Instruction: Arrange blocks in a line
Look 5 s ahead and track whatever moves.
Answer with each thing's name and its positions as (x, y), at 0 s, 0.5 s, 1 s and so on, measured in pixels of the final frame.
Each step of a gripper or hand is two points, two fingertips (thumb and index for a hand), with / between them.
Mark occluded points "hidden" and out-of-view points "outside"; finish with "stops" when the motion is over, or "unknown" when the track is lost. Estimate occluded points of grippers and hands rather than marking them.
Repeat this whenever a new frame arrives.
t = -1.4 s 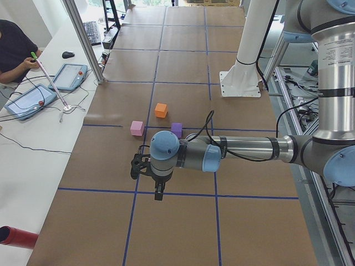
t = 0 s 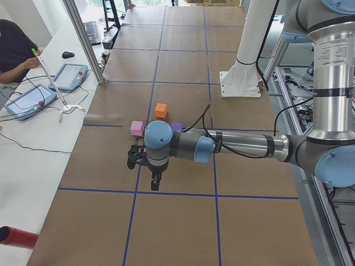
robot gripper: (155, 190)/(156, 185) (152, 165)/(154, 160) (150, 140)/(151, 135) (147, 114)/(149, 110) (153, 111)/(155, 107) (156, 112)/(157, 108) (157, 114)/(159, 109) (157, 115)/(159, 109) (157, 116)/(159, 110) (156, 113)/(159, 107) (155, 112)/(157, 106)

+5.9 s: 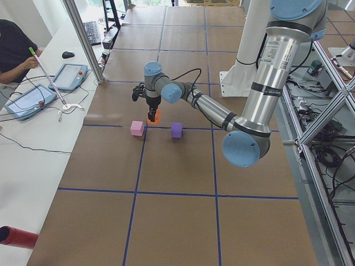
orange block: (154, 116) (155, 124) (156, 128) stops
green-handled reacher stick: (50, 81) (50, 81) (50, 81) (50, 81) (47, 81) (41, 80) (35, 79) stops
robot gripper: (151, 121)/(153, 114) (152, 128)/(153, 121) (152, 133)/(154, 126) (153, 133)/(155, 126) (154, 133)/(155, 126) (154, 133)/(156, 127) (154, 134)/(156, 127) (154, 135)/(156, 128) (153, 135)/(155, 128) (151, 132)/(152, 126) (148, 130)/(150, 124)
human hand on the left: (35, 57)/(39, 60) (35, 57)/(39, 60) (35, 57)/(39, 60) (35, 57)/(39, 60) (28, 56)/(33, 60) (18, 56)/(23, 60) (8, 55)/(13, 59) (3, 54)/(8, 59) (3, 54)/(8, 58) (4, 54)/(9, 58) (5, 53)/(11, 57)

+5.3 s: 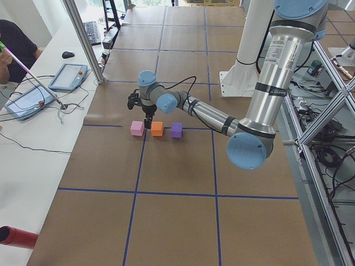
robot gripper: (147, 129)/(149, 123) (146, 155)/(148, 149) (145, 181)/(148, 175) (145, 202)/(148, 196) (147, 201)/(149, 195) (149, 201)/(150, 195) (150, 201)/(152, 195) stops

